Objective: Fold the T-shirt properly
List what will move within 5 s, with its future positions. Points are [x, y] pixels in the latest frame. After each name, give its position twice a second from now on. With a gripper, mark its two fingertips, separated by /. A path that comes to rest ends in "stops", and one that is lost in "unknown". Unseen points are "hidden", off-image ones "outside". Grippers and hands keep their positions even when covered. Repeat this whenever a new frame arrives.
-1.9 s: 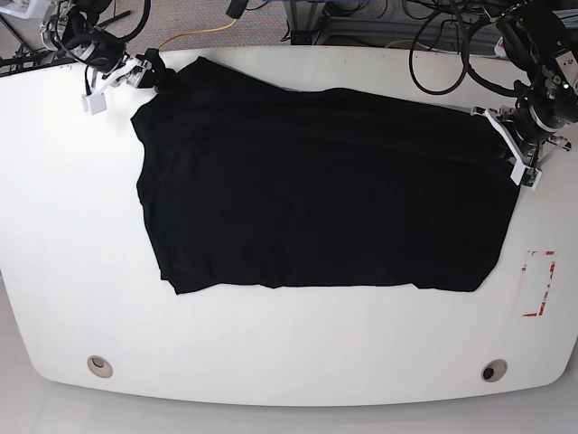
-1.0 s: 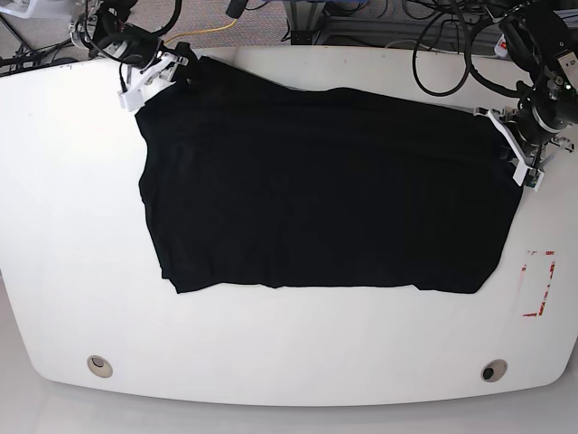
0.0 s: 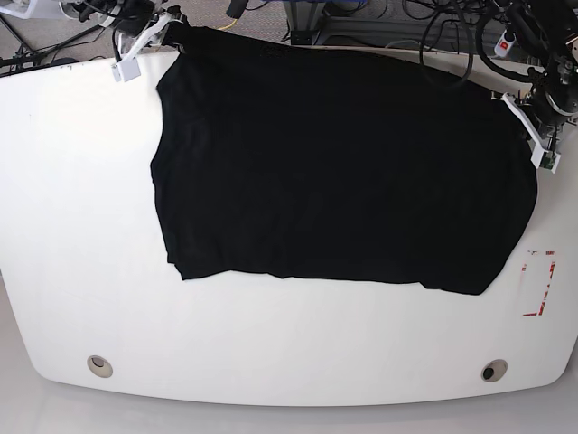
black T-shirt: [338, 163] [346, 166] [347, 175] [343, 182] [339, 185] [335, 187] stops
robot's left gripper: [520, 139]/[519, 138] [535, 143]/[533, 142] [529, 164]/[527, 164] [517, 183]/[515, 183] [514, 195]/[493, 197] [541, 225]/[521, 230] [537, 206]/[514, 206] [502, 207]/[478, 201] [504, 194]/[481, 190] [504, 188]/[480, 183] [508, 184]/[484, 178]
robot's right gripper: [200, 48]/[199, 48] [200, 72]/[199, 72] [194, 113]/[193, 113] [190, 134]/[189, 133] [184, 141]/[183, 141] [181, 146]/[180, 145] [190, 149]/[163, 148] [200, 98]/[175, 97] [214, 103]/[192, 99] [214, 105]/[214, 105] [211, 120]/[211, 120]

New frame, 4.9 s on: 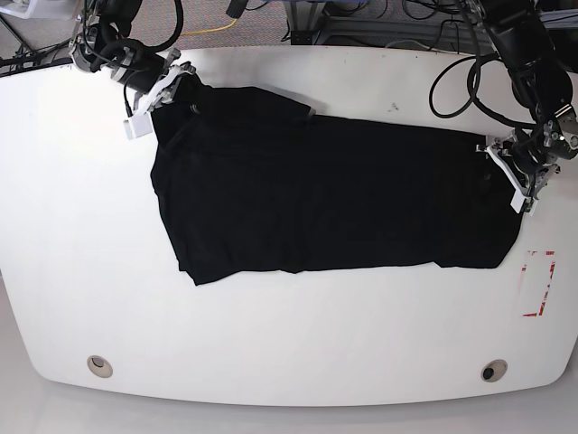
black T-shirt: [332, 187] [334, 190] [336, 189] [341, 187] [347, 185] [347, 185] [347, 185] [347, 185] [349, 182] [325, 174] [318, 155]
robot's left gripper: [507, 185]/[483, 180] [508, 184]/[484, 178] [507, 177]/[484, 172] [511, 176]/[490, 172] [536, 187]/[516, 186] [559, 198]/[539, 197] [549, 179]/[523, 175] [544, 168]/[519, 164] [536, 162]/[535, 162] [520, 144]/[519, 143] [510, 109]/[509, 108]
robot's right gripper: [214, 112]/[214, 112] [205, 159]/[205, 159] [194, 184]/[194, 184] [161, 168]/[136, 168] [171, 125]/[145, 122] [190, 116]/[168, 116] [179, 118]/[177, 118] [177, 118]/[175, 118] [172, 120]/[170, 120] [144, 121]/[142, 121] [122, 92]/[120, 92]

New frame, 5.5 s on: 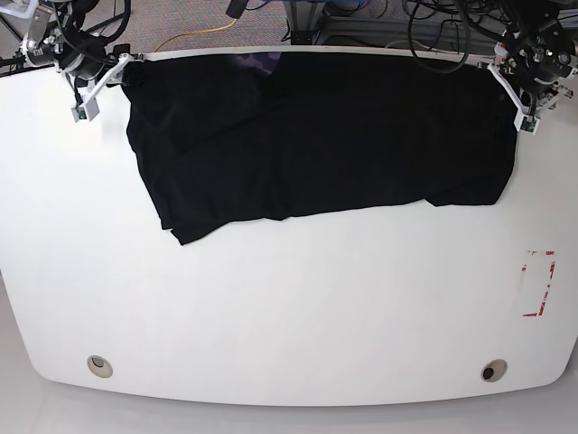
robot's left gripper: [522, 109]/[499, 102] [524, 128]/[500, 122] [539, 186]/[513, 181] [546, 200]/[520, 195] [546, 195]/[520, 190] [557, 189]/[533, 187] [538, 205]/[506, 207] [510, 206]/[479, 205] [502, 207]/[476, 205] [499, 213]/[474, 213] [513, 213]/[481, 212]
robot's right gripper: [135, 81]/[118, 82] [122, 107]/[85, 105] [146, 188]/[110, 190] [177, 239]/[143, 244] [194, 234]/[168, 237] [195, 238]/[194, 239] stops

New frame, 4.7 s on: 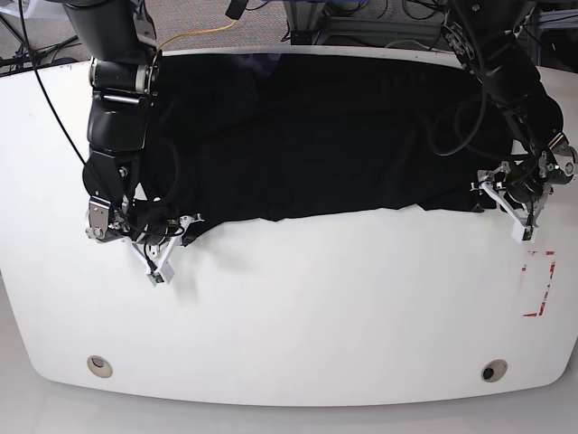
black T-shirt: [312, 136] [312, 136] [313, 136] [314, 137] [319, 144] [322, 149] [324, 150] [321, 133] [319, 116] [317, 107] [317, 107]
robot's left gripper: [503, 214]/[478, 213] [503, 212]/[474, 215] [475, 214]/[451, 212] [473, 208]/[471, 208] [506, 228]/[504, 228] [509, 229]/[507, 229] [529, 208]/[528, 209] [529, 180]/[527, 180] [522, 146]/[520, 146] [524, 127]/[506, 126] [526, 165]/[503, 159]
robot's right gripper: [191, 236]/[190, 237] [192, 236]/[191, 236] [192, 234]/[191, 234] [191, 234]/[190, 234] [188, 250]/[187, 250] [182, 257]/[181, 257] [182, 238]/[181, 239] [171, 204]/[170, 204] [164, 166]/[162, 166] [178, 133]/[153, 141] [180, 142]/[142, 154]

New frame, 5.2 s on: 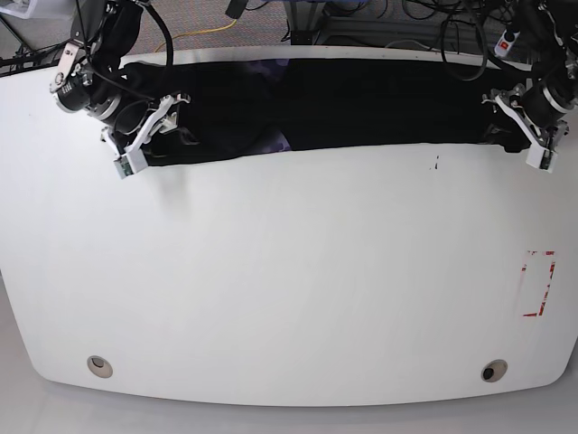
black T-shirt: [317, 107] [317, 107] [312, 144] [307, 161] [304, 162] [303, 162] [303, 162] [304, 162] [293, 164] [266, 165] [255, 166]
robot's left gripper: [508, 154]/[484, 147] [509, 120]/[486, 115] [492, 169]/[470, 167] [508, 189]/[486, 189] [507, 176]/[484, 176] [502, 159]/[480, 159] [503, 163]/[481, 163] [477, 164]/[474, 164] [450, 186]/[447, 184] [359, 189]/[355, 186] [335, 188]/[332, 186]
robot's right gripper: [195, 141]/[167, 150] [196, 120]/[193, 121] [182, 165]/[178, 165] [171, 176]/[168, 176] stops

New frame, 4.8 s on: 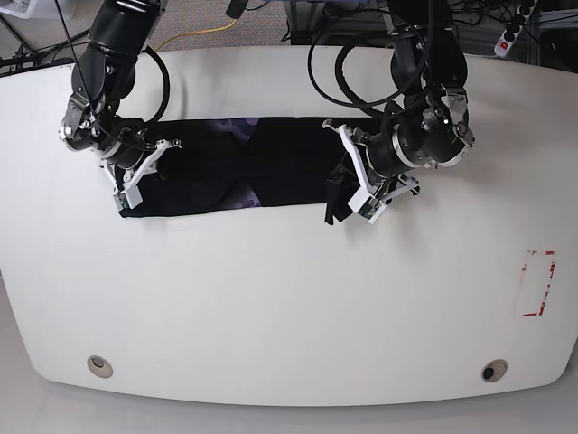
black T-shirt: [255, 165] [256, 166] [255, 166] [252, 166] [251, 165] [241, 168] [230, 172] [231, 178] [252, 188] [266, 189] [275, 181]
robot's left gripper: [336, 187]/[333, 184] [328, 193]/[319, 187] [297, 203]/[283, 188] [383, 174]/[368, 163] [378, 164]/[364, 154] [378, 164]/[364, 154] [370, 168]/[356, 160] [337, 179]/[323, 173] [315, 175]/[301, 168] [316, 175]/[302, 168] [363, 198]/[349, 194]
robot's right gripper: [172, 175]/[168, 176] [176, 175]/[172, 176] [172, 182]/[169, 182] [138, 193]/[104, 193] [132, 182]/[107, 172] [152, 181]/[138, 176] [126, 184]/[124, 184] [156, 200]/[153, 201] [242, 207]/[239, 208] [277, 202]/[257, 210] [267, 197]/[235, 212]

